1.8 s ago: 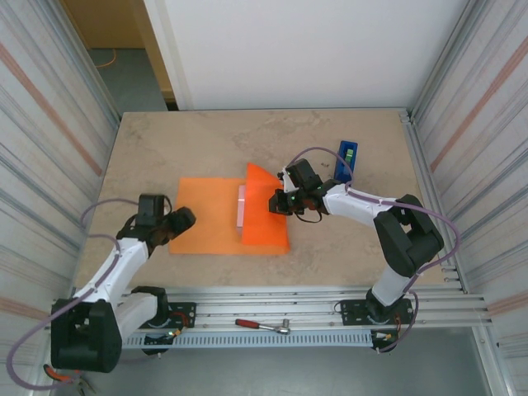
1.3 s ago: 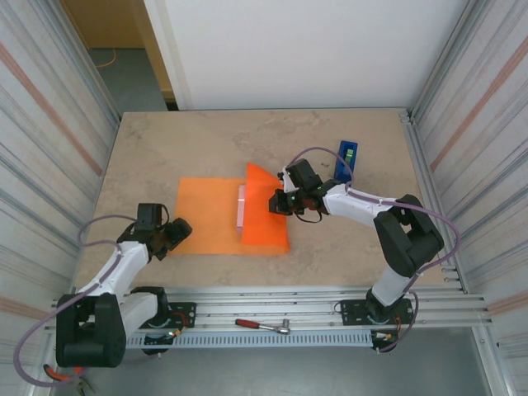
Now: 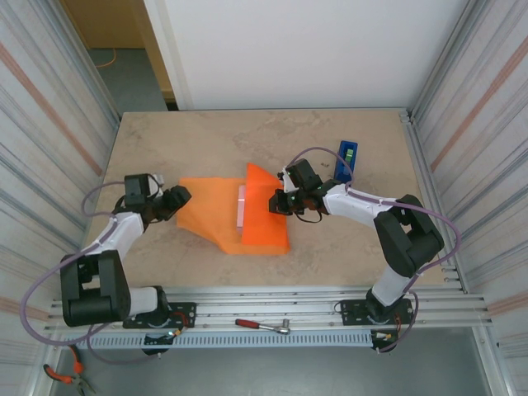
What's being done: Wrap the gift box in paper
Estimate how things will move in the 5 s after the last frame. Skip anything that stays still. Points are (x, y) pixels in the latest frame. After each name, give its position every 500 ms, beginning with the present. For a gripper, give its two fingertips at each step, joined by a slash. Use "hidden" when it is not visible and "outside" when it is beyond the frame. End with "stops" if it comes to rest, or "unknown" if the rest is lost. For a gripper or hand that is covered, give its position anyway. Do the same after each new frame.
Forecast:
orange wrapping paper: (237, 211) (236, 212) (247, 211) (257, 208) (260, 207) (258, 208) (258, 208) (257, 209) (260, 210) (262, 211) (265, 212)
robot's left gripper: (180, 204)/(189, 195) (183, 212)/(184, 212) (198, 205)/(198, 204) (249, 207)/(250, 207) (264, 213)/(264, 213) (261, 215)/(261, 215) (261, 215)/(262, 215) (260, 215)/(261, 215) (272, 210)/(273, 210) (280, 220)/(280, 220) (282, 220)/(283, 220)
robot's right gripper: (270, 208)/(270, 208) (270, 208)/(270, 208) (270, 208)/(270, 208) (270, 208)/(270, 208) (269, 208)/(270, 208) (269, 207)/(270, 207) (277, 184)/(278, 184) (274, 192)/(274, 192) (271, 193)/(271, 193) (271, 193)/(271, 193) (272, 188)/(274, 189)

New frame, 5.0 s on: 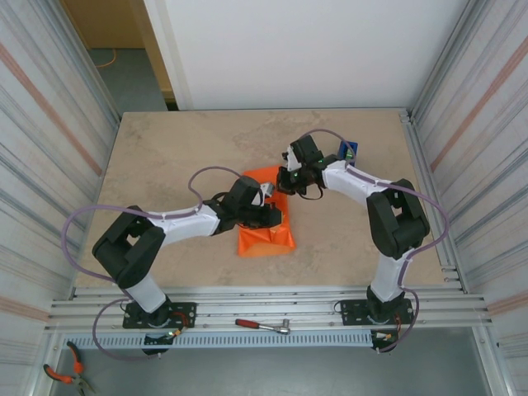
robot's left gripper: (282, 220)/(283, 220) (283, 219)/(283, 219) (283, 219)/(283, 219) (259, 195)/(268, 191) (234, 207)/(248, 201) (233, 215)/(248, 210) (235, 216)/(251, 211) (235, 215)/(251, 210) stops
robot's right gripper: (272, 188)/(274, 188) (284, 180)/(300, 187) (276, 201)/(291, 207) (277, 203)/(286, 207) (276, 203)/(283, 207) (273, 204)/(280, 207) (273, 205)/(279, 208) (273, 205)/(279, 208) (271, 203)/(281, 208) (300, 175)/(313, 184) (347, 163)/(353, 171)

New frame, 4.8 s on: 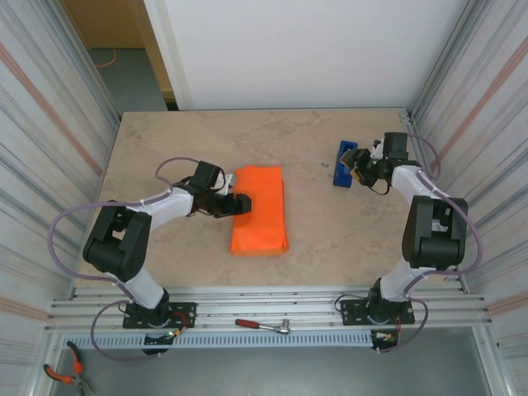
piece of clear tape: hidden hidden (346, 166) (346, 166) (346, 167) (346, 178) (334, 176) (322, 174) (309, 178) (294, 188) (278, 199)
robot's right gripper: (342, 161)/(350, 171) (347, 159)/(351, 166) (346, 162)/(349, 168) (347, 165)/(347, 165) (348, 166)/(349, 166) (347, 175)/(348, 176) (345, 179)/(345, 179) (337, 186)/(337, 186) (295, 184)/(296, 184) (284, 196)/(285, 196) (281, 201)/(281, 201)

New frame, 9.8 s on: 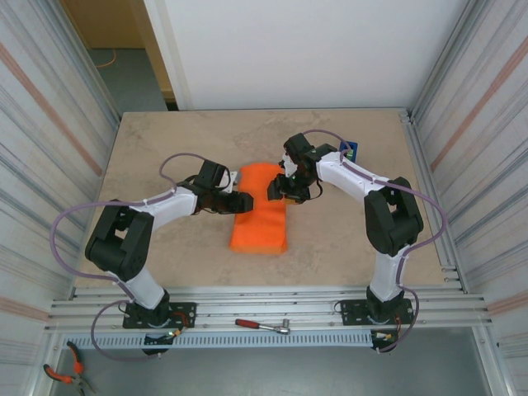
robot's left gripper: (239, 208)/(252, 207) (239, 208)/(252, 207) (240, 207)/(252, 207) (240, 207)/(252, 207) (240, 207)/(252, 207) (240, 207)/(252, 207) (240, 207)/(252, 207) (231, 200)/(246, 199) (232, 196)/(249, 197) (236, 201)/(253, 203) (238, 201)/(253, 204)
robot's right gripper: (271, 199)/(285, 202) (271, 198)/(285, 202) (272, 197)/(286, 202) (279, 200)/(293, 203) (279, 195)/(287, 197) (280, 197)/(280, 197) (283, 204)/(283, 204) stops

